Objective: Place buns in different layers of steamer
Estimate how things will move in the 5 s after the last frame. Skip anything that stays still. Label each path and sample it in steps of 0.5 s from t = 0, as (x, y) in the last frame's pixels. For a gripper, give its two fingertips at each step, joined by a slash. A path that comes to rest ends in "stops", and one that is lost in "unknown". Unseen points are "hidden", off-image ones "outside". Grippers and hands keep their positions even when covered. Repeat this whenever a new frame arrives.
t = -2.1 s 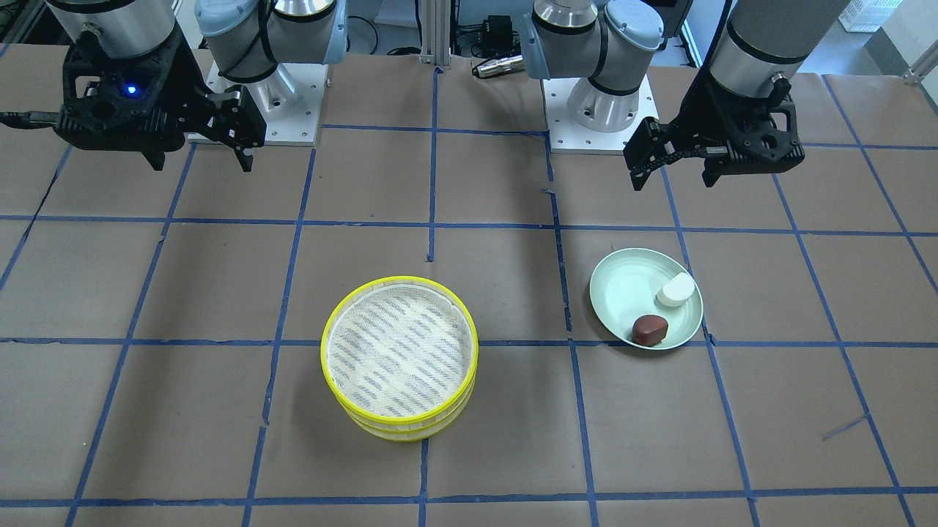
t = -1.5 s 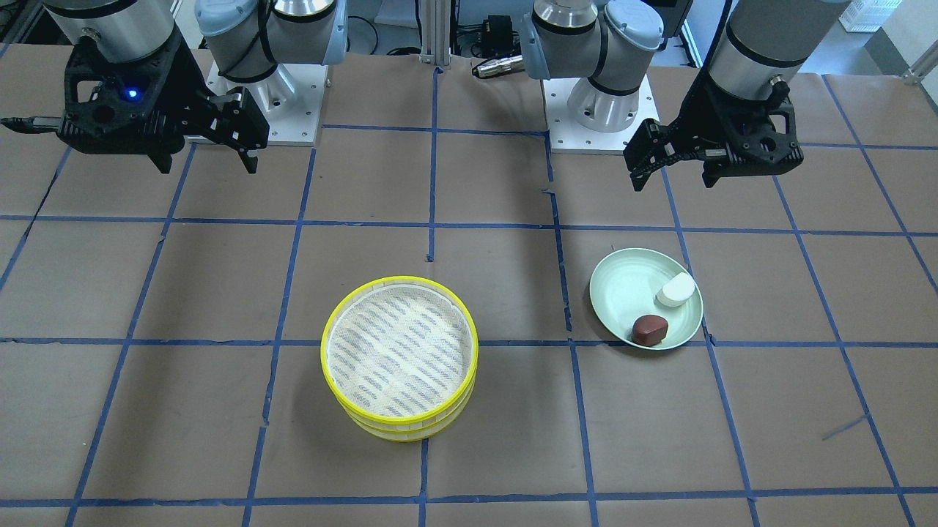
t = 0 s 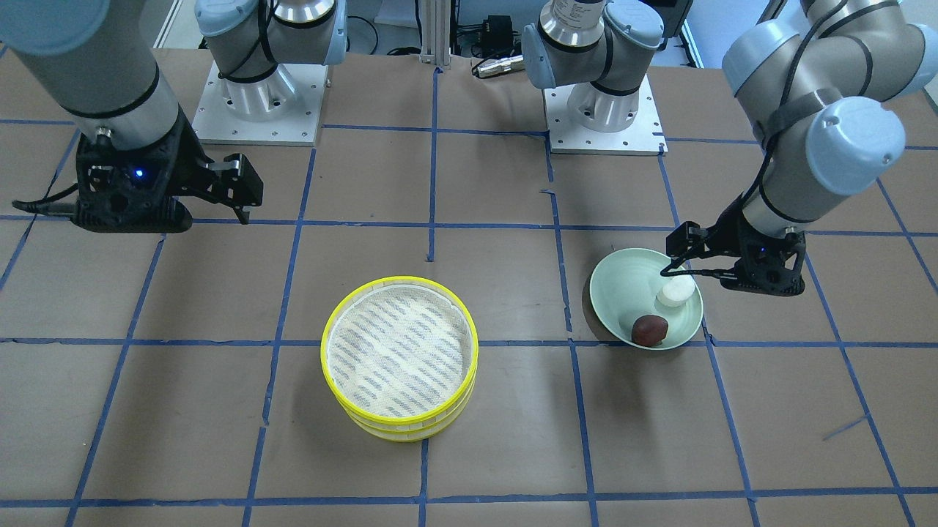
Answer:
yellow-rimmed steamer layer with cloth liner: (399, 354) (399, 354) (399, 354) (399, 354) (395, 349) (391, 343) (357, 344) (295, 352) (232, 360) (198, 365) (198, 365)
white bun: (676, 290) hidden hidden hidden hidden hidden hidden hidden hidden hidden (621, 300)
robot's left gripper: (730, 273)/(673, 265) (712, 309)/(659, 297) (714, 305)/(663, 293) (701, 304)/(657, 293) (696, 310)/(694, 309) (705, 307)/(695, 305) (706, 298)/(659, 287) (696, 294)/(649, 283) (689, 297)/(667, 293) (696, 305)/(689, 304) (620, 286)/(616, 285)
robot's right gripper: (251, 221)/(175, 221) (301, 274)/(231, 274) (344, 329)/(281, 326) (356, 340)/(300, 334) (337, 336)/(321, 335) (328, 331)/(323, 331) (267, 321)/(261, 321) (182, 334)/(176, 334) (131, 359)/(125, 360) (120, 365)/(114, 366) (121, 365)/(115, 365)

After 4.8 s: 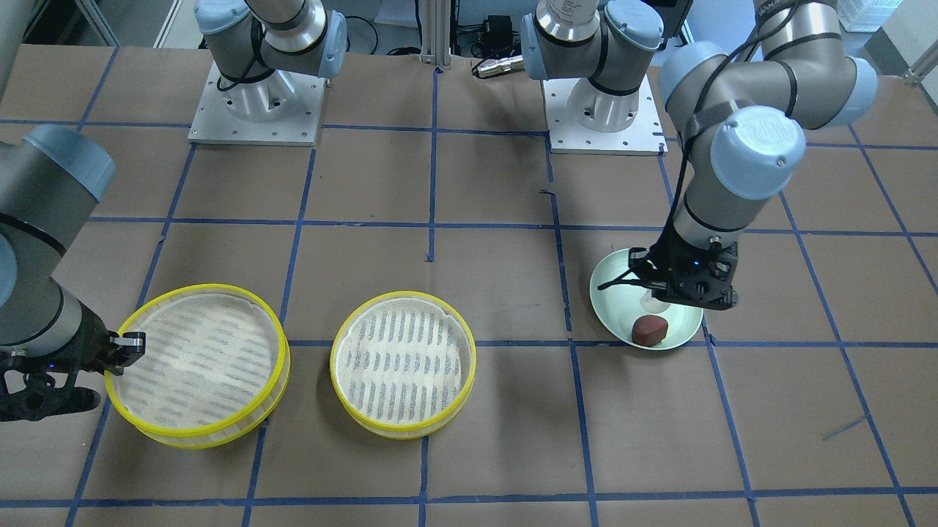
yellow-rimmed steamer layer with cloth liner: (198, 365) (198, 365) (198, 365) (198, 365) (198, 365) (277, 361) (368, 357) (399, 354) (401, 352) (400, 352) (391, 360)
white bun: (655, 300) (561, 300) (496, 316) (447, 342) (398, 368) hidden hidden hidden hidden hidden hidden
robot's left gripper: (665, 294)/(659, 293) (539, 289)/(534, 288) (460, 341)/(455, 340) (464, 353)/(426, 353) (500, 360)/(444, 353) (628, 350)/(570, 339) (659, 307)/(608, 298) (665, 309)/(614, 299) (668, 321)/(619, 311) (653, 320)/(640, 317) (658, 322)/(658, 322)
robot's right gripper: (120, 365)/(114, 366) (122, 364)/(116, 365) (124, 362)/(117, 363) (124, 362)/(118, 362) (139, 357)/(133, 357) (215, 346)/(209, 346) (313, 330)/(308, 328) (343, 325)/(339, 323) (334, 328)/(329, 327) (330, 333)/(325, 331) (325, 336)/(320, 335)

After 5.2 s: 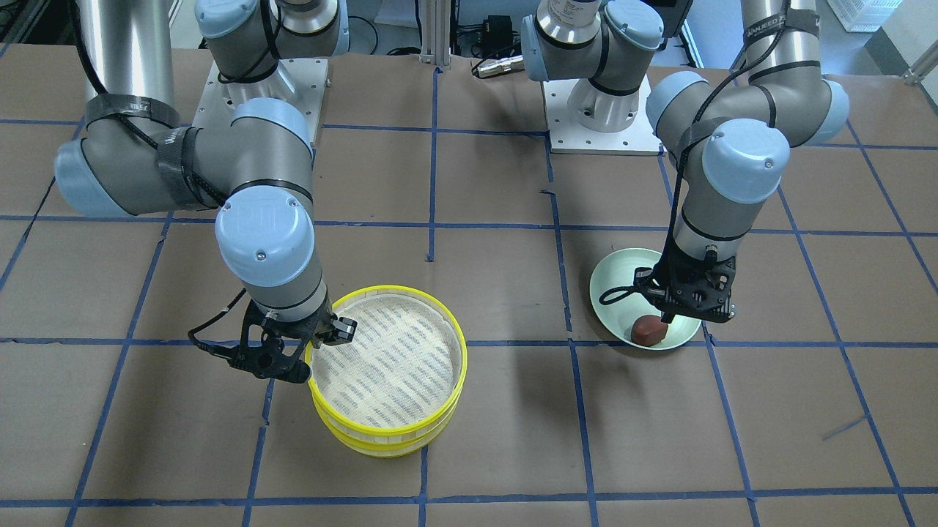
yellow-rimmed steamer layer with cloth liner: (387, 365) (378, 365) (370, 366) (361, 367) (365, 369) (369, 370) (372, 368) (379, 365) (386, 363) (392, 360) (397, 357)
brown bun: (649, 329) hidden hidden hidden hidden hidden (591, 312) (551, 295) (508, 277) (483, 290) (459, 302)
robot's left gripper: (664, 317)/(664, 317) (660, 313)/(658, 313) (668, 325)/(625, 314) (668, 337)/(623, 326) (660, 332)/(640, 328) (648, 330)/(641, 328) (601, 309)/(595, 309) (563, 288)/(557, 287) (514, 275)/(509, 273) (481, 294)/(476, 292) (465, 303)/(460, 300)
robot's right gripper: (318, 338)/(313, 336) (317, 336)/(313, 334) (314, 338)/(308, 336) (293, 339)/(288, 338) (298, 340)/(293, 338) (305, 339)/(300, 337) (309, 336)/(305, 335) (321, 332)/(317, 331) (327, 328)/(322, 326) (340, 323)/(334, 320) (352, 332)/(311, 317)

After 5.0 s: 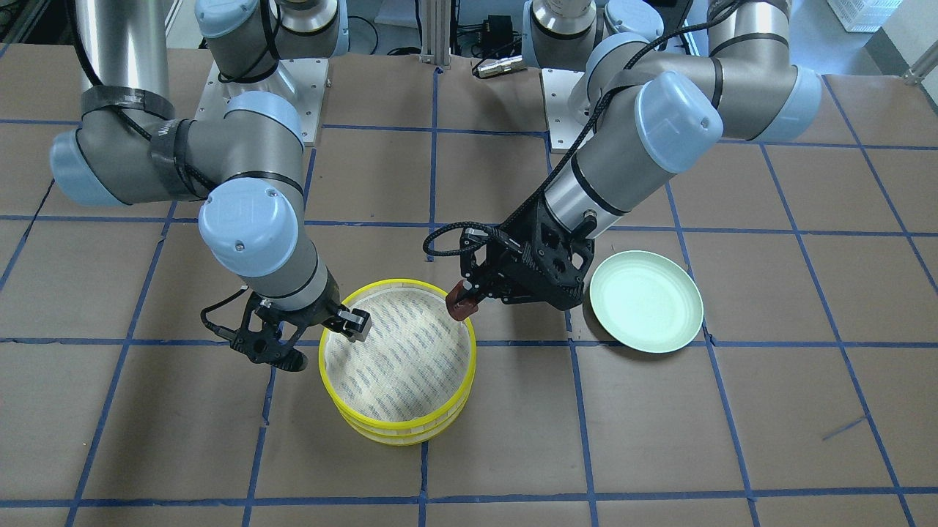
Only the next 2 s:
brown bun: (460, 302) (442, 310) (425, 318) (415, 338) (412, 369)
robot's left gripper: (466, 302)/(461, 299) (457, 311)/(451, 307) (464, 313)/(417, 286) (448, 324)/(391, 292) (441, 331)/(382, 299)
robot's right gripper: (353, 331)/(314, 317) (308, 301)/(244, 289) (261, 224)/(183, 221) (269, 200)/(191, 199) (278, 193)/(203, 189)

